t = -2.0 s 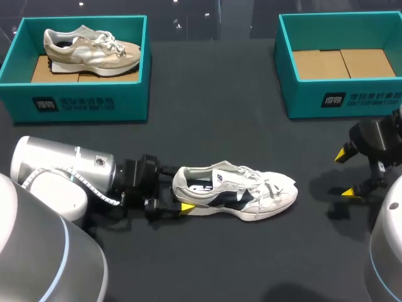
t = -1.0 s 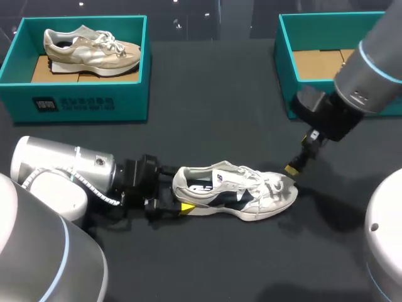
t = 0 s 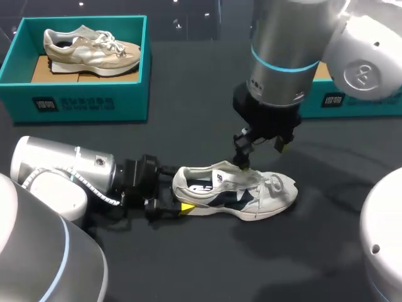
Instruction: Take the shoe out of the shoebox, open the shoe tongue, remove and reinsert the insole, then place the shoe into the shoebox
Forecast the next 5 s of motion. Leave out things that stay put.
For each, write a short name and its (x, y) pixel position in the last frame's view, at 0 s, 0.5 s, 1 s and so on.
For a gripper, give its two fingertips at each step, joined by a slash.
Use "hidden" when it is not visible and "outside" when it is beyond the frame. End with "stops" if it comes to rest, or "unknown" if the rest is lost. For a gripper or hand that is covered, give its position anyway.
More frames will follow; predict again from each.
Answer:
robot's right gripper: (244, 172)/(275, 154) (225, 180)/(259, 162) (216, 182)/(250, 167) (211, 186)/(244, 170) (210, 185)/(241, 170) (212, 190)/(242, 176) (223, 186)/(240, 178) (239, 178)/(240, 178) (245, 175)/(246, 175) (260, 171)/(261, 171) (273, 176)/(274, 175)

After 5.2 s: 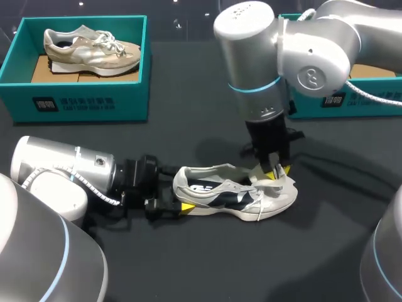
robot's right gripper: (273, 179)/(280, 176) (276, 182)/(300, 174) (256, 158)/(280, 141) (233, 152)/(236, 147) (232, 155)/(232, 155) (223, 163)/(223, 163) (220, 165)/(220, 165) (221, 172)/(221, 172) (220, 179)/(220, 179) (215, 179)/(215, 179) (212, 180)/(212, 180)

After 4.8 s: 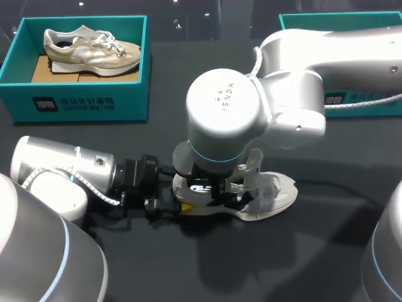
black insole with white logo: (232, 194) (232, 194) (232, 194) (232, 194) (232, 194) (233, 194) (234, 192) (234, 190) (234, 188) (229, 187) (224, 185)
robot's right gripper: (214, 180)/(214, 180) (211, 182)/(211, 182) (225, 185)/(225, 184) (226, 194)/(227, 181) (224, 198)/(224, 189) (224, 197)/(224, 195) (230, 194)/(230, 192) (236, 190)/(236, 189) (236, 185)/(236, 184) (224, 183)/(223, 182) (215, 187)/(214, 177)

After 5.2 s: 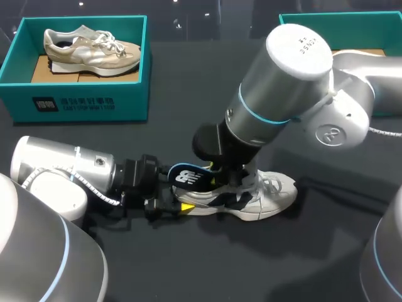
black insole with white logo: (222, 184) (222, 184) (222, 184) (220, 183) (214, 181) (211, 180) (212, 161) (215, 138) (222, 126) (237, 131) (252, 137)
robot's right gripper: (214, 186)/(213, 174) (212, 181)/(211, 169) (207, 184)/(205, 172) (204, 187)/(201, 180) (191, 182)/(191, 181) (192, 186)/(192, 184) (188, 159)/(187, 158) (187, 141)/(186, 140) (212, 112)/(212, 111) (225, 108)/(225, 107) (242, 121)/(241, 120)

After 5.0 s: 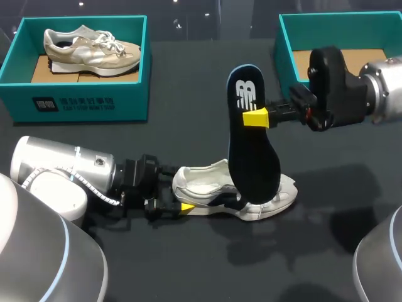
black insole with white logo: (252, 137) (262, 147) (271, 157) (273, 159) stops
robot's left gripper: (192, 182)/(193, 208) (192, 182)/(193, 208) (192, 182)/(193, 208) (192, 182)/(193, 208) (185, 182)/(185, 212) (178, 182)/(179, 213) (176, 175)/(178, 204) (176, 170)/(180, 197) (182, 167)/(183, 196) (185, 165)/(185, 194) (198, 155)/(197, 185)
robot's right gripper: (242, 121)/(241, 120) (252, 130)/(252, 128) (264, 139)/(263, 138) (266, 143)/(266, 141) stops

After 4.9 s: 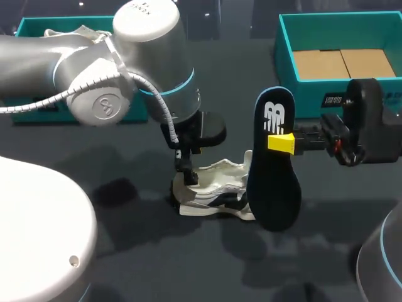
white and navy sneaker: (234, 192) (234, 192) (234, 192) (233, 190) (230, 188) (224, 182) (217, 176) (212, 173) (207, 176) (212, 192) (214, 204)
robot's left gripper: (195, 157)/(194, 186) (209, 149)/(210, 176) (221, 158)/(223, 179) (225, 174)/(225, 179) (222, 174)/(222, 175) (221, 172)/(220, 173) (213, 156)/(212, 156) (214, 154)/(213, 155) (212, 159)/(210, 160) (218, 174)/(217, 175) (222, 188)/(220, 188)

